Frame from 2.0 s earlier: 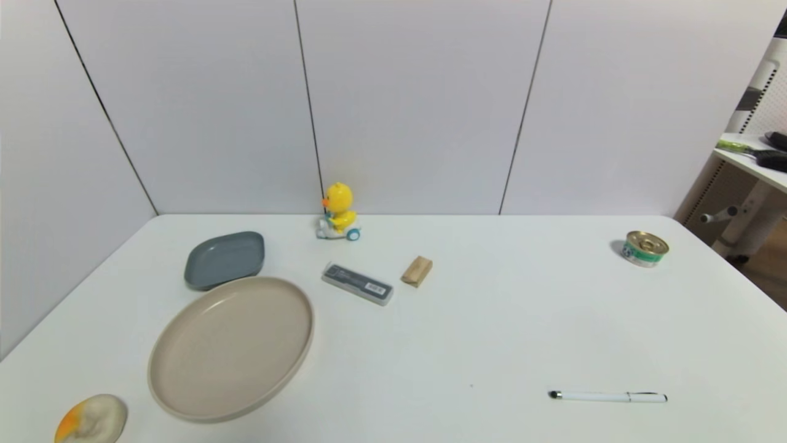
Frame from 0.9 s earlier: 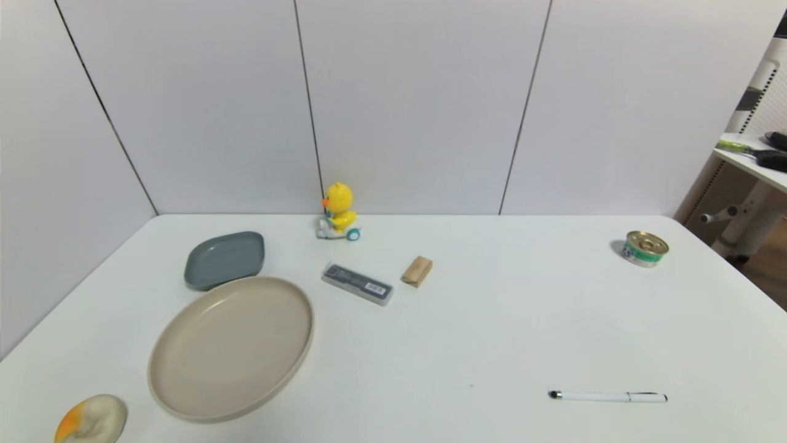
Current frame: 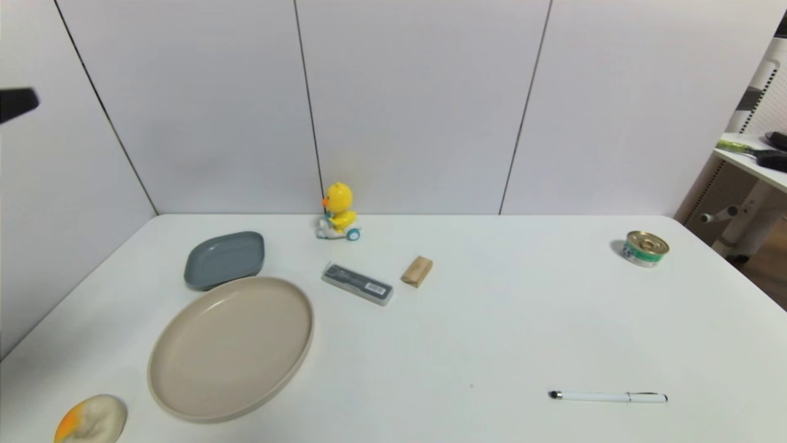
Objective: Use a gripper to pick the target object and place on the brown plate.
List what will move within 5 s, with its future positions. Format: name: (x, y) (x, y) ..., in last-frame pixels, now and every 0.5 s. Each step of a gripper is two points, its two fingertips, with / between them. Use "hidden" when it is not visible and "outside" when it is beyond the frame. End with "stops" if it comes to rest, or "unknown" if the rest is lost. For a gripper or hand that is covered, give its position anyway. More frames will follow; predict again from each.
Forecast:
yellow duck toy on scooter: (338, 214) (338, 214) (338, 214) (338, 214) (338, 214) (338, 214) (339, 214) (342, 213) (344, 212) (346, 206) (349, 196)
robot's left gripper: outside/(14, 92) (192, 60)/(247, 73) (288, 130)/(320, 152) (311, 162)/(339, 185) (322, 163)/(348, 185) (336, 173)/(363, 193) (340, 181)/(366, 201) (342, 191)/(367, 211) (344, 187)/(369, 206) (348, 190)/(363, 201) (353, 190)/(358, 194)

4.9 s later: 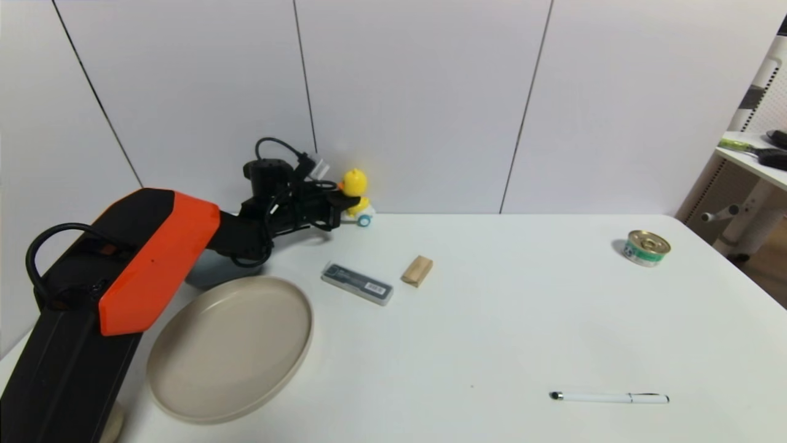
yellow duck toy on scooter: (353, 199) (339, 186) (324, 173) (306, 197) (285, 248) (264, 298) (261, 321) (263, 338) (264, 348) stops
robot's left gripper: (353, 193)/(358, 197) (351, 179)/(356, 183) (334, 160)/(340, 165) (280, 202)/(288, 207) (228, 283)/(237, 290) (227, 289)/(240, 299) (210, 282)/(245, 309) (118, 209)/(183, 247) outside/(0, 364) outside outside

